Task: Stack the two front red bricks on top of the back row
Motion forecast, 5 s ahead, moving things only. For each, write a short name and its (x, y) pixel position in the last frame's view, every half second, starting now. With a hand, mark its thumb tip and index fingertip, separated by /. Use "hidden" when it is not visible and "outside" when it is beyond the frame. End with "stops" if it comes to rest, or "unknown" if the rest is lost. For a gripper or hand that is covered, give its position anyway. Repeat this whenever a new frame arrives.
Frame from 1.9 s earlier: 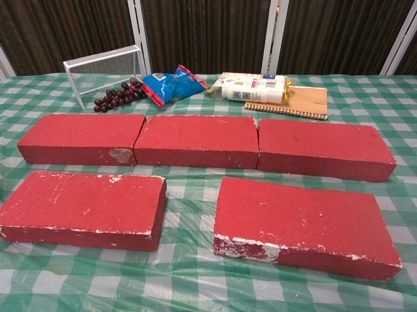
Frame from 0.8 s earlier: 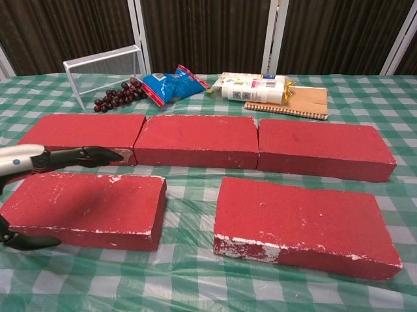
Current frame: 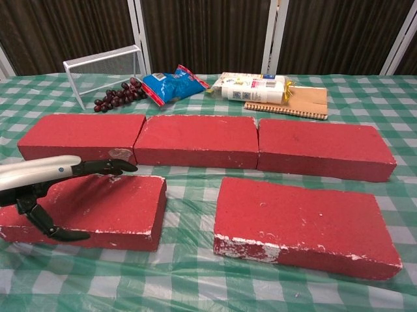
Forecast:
red brick with small chips: (83, 210) (79, 209) (74, 207) (82, 167) (115, 131) (130, 115) (134, 116) (135, 119) stops
left robot hand: (89, 236)/(137, 170) (85, 235)/(131, 171) (80, 233)/(124, 167) (89, 192)/(131, 136) (123, 149)/(160, 105) (141, 131)/(171, 92) (146, 132)/(174, 94) (147, 134)/(174, 96) (147, 135)/(175, 98) (146, 136)/(175, 93) (146, 137)/(176, 91)

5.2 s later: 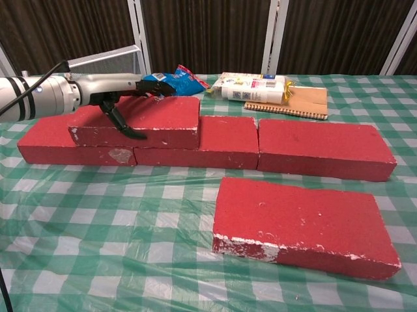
red brick with large white patch: (302, 226) (302, 226) (302, 226) (302, 226) (302, 226) (302, 226) (302, 226) (299, 211) (295, 136) (289, 93) (285, 103)
left robot hand: (147, 138)/(176, 92) (144, 140)/(175, 96) (142, 138)/(175, 91) (119, 138)/(154, 84) (24, 165)/(58, 100) (0, 179)/(33, 115) (0, 178)/(33, 113) (0, 178)/(32, 114) (0, 183)/(34, 118) (0, 184)/(33, 120) (0, 183)/(31, 119)
right robot hand: outside outside outside outside (399, 224)/(360, 139) (323, 251)/(292, 158) (311, 258)/(283, 175) (305, 244)/(278, 167) (304, 167)/(276, 95) (297, 116)/(271, 59) (290, 121)/(267, 73)

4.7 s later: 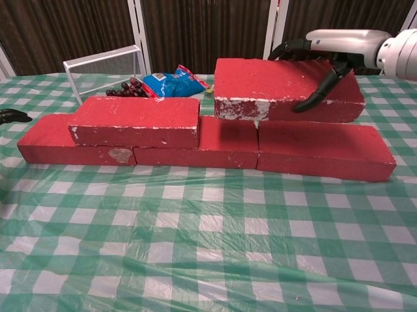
red brick with large white patch: (287, 90) (283, 111) (278, 117) (274, 122) (271, 124) stops
right robot hand: (293, 109)/(268, 59) (289, 128)/(267, 82) (283, 133)/(262, 88) (279, 138)/(258, 93) (276, 141)/(255, 93) (276, 142)/(255, 92) (276, 143)/(255, 93) (278, 132)/(259, 83) (338, 131)/(317, 74) (373, 149)/(347, 89) (357, 160)/(332, 102)

